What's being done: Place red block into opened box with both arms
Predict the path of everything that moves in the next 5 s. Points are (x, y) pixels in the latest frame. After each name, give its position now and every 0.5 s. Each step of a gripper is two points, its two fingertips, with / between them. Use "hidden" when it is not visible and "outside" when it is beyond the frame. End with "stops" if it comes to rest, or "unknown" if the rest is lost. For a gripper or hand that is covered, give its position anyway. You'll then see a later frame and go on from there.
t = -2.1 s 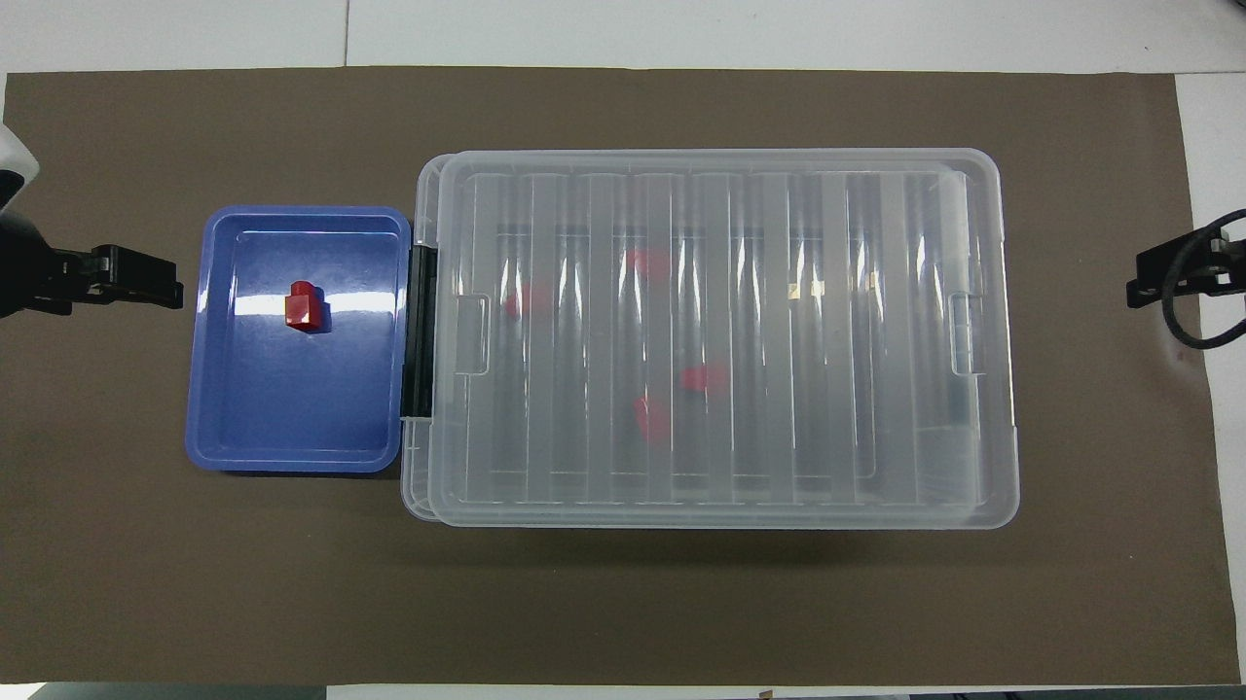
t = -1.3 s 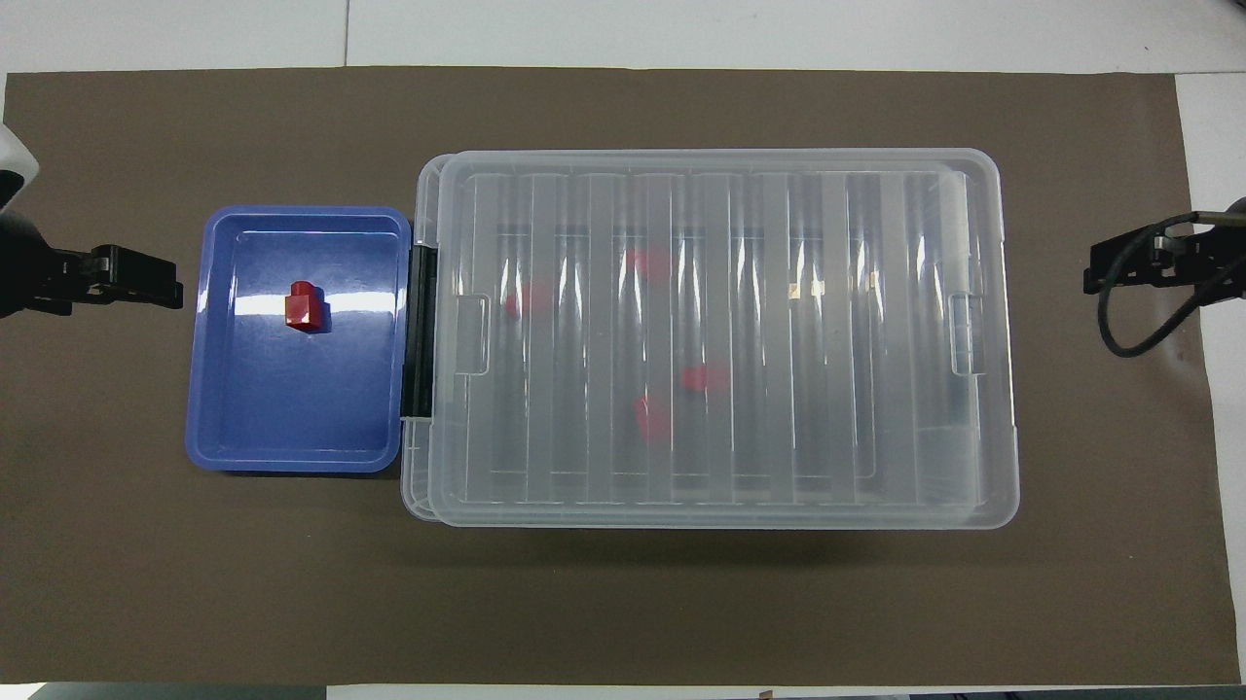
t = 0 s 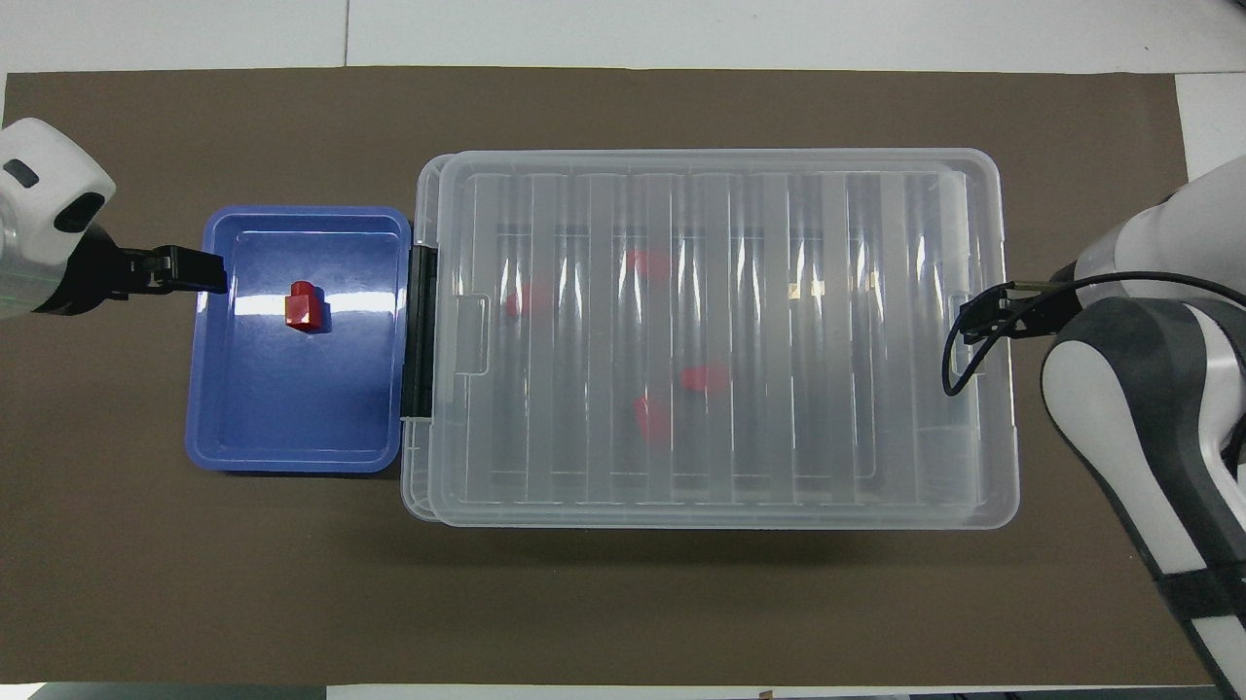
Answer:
red block: (304, 307) (304, 307) (304, 307) (303, 304) (290, 294) (256, 267) (293, 248) (421, 286) hidden hidden hidden
clear ribbed plastic lid: (720, 336) (723, 337) (762, 339) (797, 340) (824, 341) (853, 342) (876, 343) (897, 344) (906, 344) stops
robot's left gripper: (212, 276)/(118, 284) (266, 293)/(185, 300) (314, 300)/(246, 306) (317, 319)/(285, 322) (310, 317)/(287, 319) (264, 293)/(237, 296) (300, 270)/(269, 276) (443, 308)/(413, 313) (508, 342)/(481, 346) (543, 368)/(518, 372) (567, 366)/(514, 377)
robot's right gripper: (1058, 341)/(972, 335) (1068, 353)/(984, 344) (1116, 356)/(1032, 348) (1155, 358)/(1071, 351) (1176, 360)/(1092, 354) (1204, 363)/(1120, 360) (1243, 364)/(1158, 364) outside/(1177, 370) outside/(1186, 372) outside/(1189, 371) outside/(1186, 331)

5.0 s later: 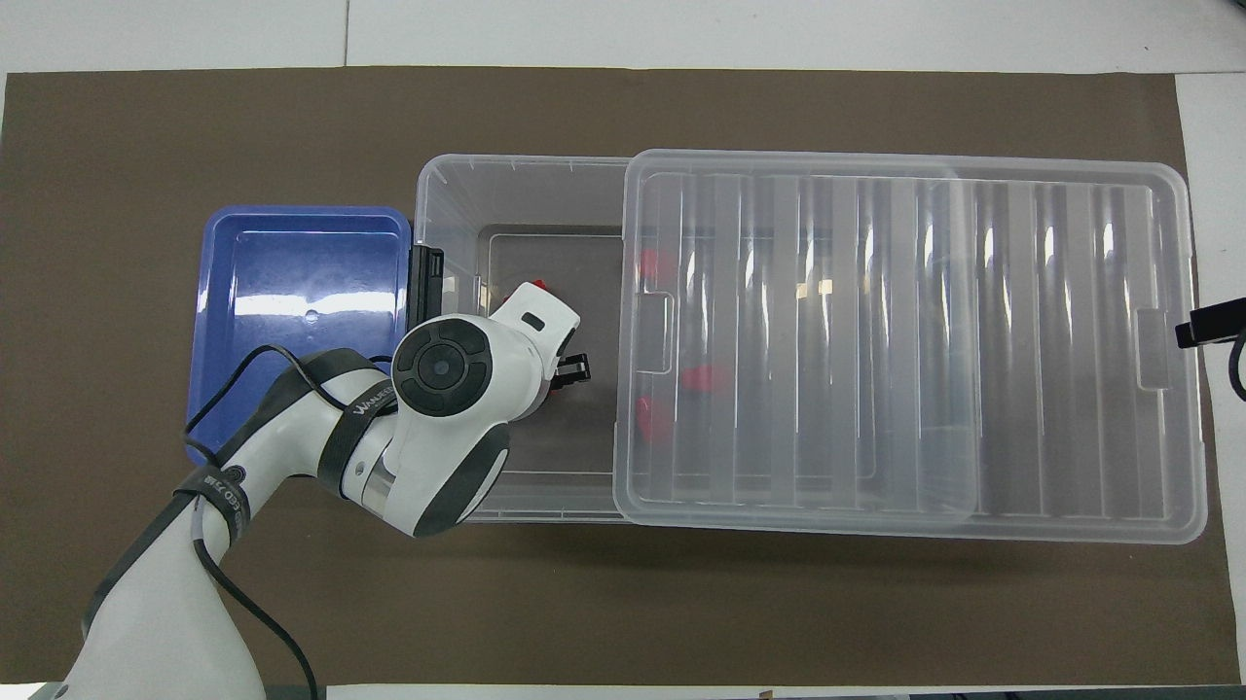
clear ribbed plastic lid: (907, 344) (907, 344) (907, 344) (907, 344) (907, 344) (907, 344) (907, 344) (907, 344) (902, 344) (855, 341) (816, 339)
robot's left gripper: (564, 368)/(516, 378) (556, 333)/(482, 352) (433, 304)/(347, 325) (280, 275)/(192, 289) (194, 244)/(99, 263) (159, 239)/(59, 258) (177, 251)/(77, 269) stops
robot's right gripper: outside/(1188, 335) outside/(1165, 316) (1238, 308)/(1133, 315) (1236, 310)/(1131, 317) (1235, 311)/(1130, 317) outside/(1163, 315) outside (1221, 354)/(1220, 354) (1189, 352)/(1188, 352) (1139, 345)/(1138, 345) (1101, 343)/(1100, 343)

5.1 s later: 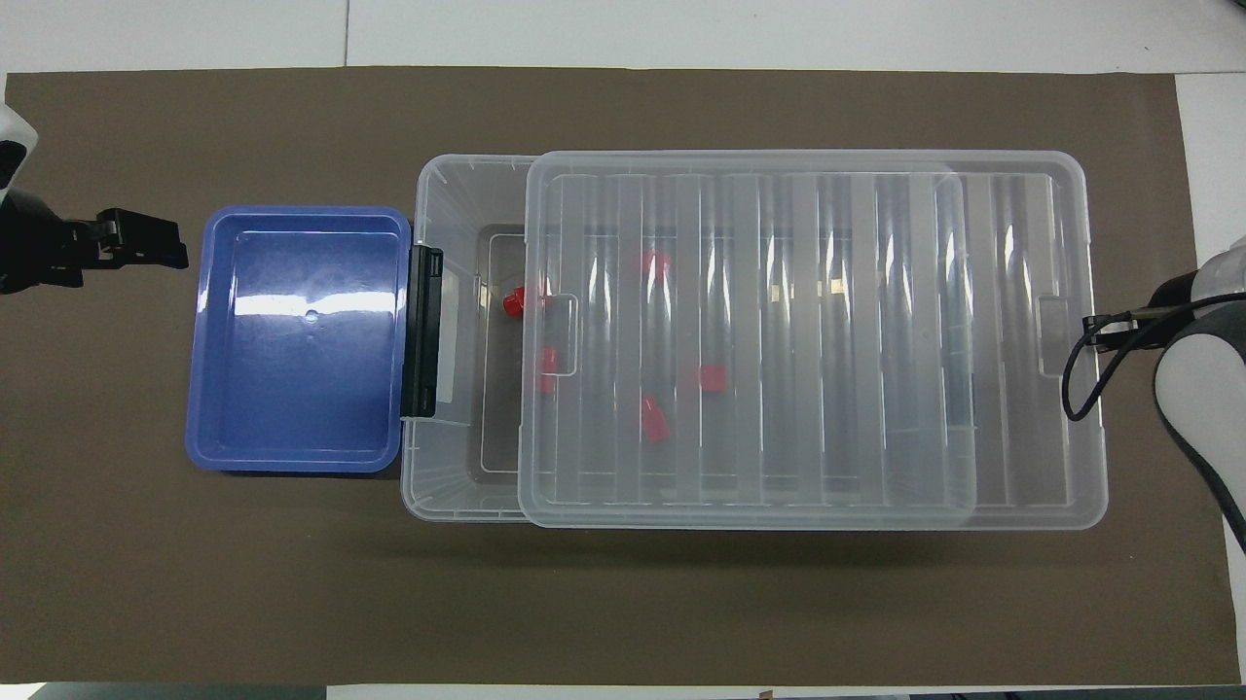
clear ribbed plastic lid: (810, 338) (768, 336) (738, 336) (736, 336) (724, 336) (714, 336) stops
robot's right gripper: (1092, 342)/(1091, 342) (1052, 340)/(1052, 340) (1023, 342)/(1022, 342) (1019, 341)/(1018, 341) (1001, 341)/(1000, 341) (999, 341)/(998, 341) (996, 341)/(995, 341) (999, 348)/(998, 348) (1099, 342)/(1094, 342) (1170, 353)/(1134, 350) (1228, 343)/(1124, 333)

